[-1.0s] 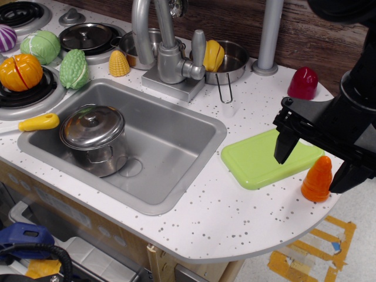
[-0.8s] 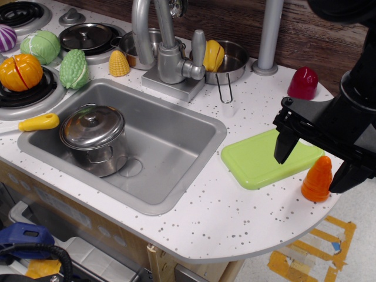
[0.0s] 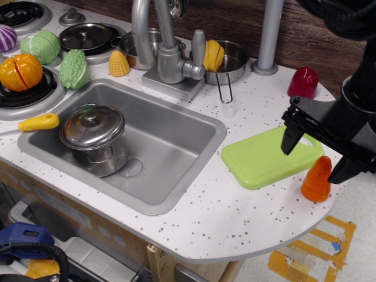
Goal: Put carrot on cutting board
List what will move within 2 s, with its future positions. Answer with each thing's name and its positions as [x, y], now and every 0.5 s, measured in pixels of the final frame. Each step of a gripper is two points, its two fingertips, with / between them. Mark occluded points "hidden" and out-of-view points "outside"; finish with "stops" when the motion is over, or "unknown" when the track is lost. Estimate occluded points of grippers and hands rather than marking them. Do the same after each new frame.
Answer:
orange toy carrot: [317, 180] [317, 180] [316, 177] [297, 154] [272, 129]
black robot gripper: [286, 153]/[331, 182] [295, 169]/[339, 193] [296, 184]/[325, 199] [276, 157]/[303, 174] [254, 130]/[276, 148]

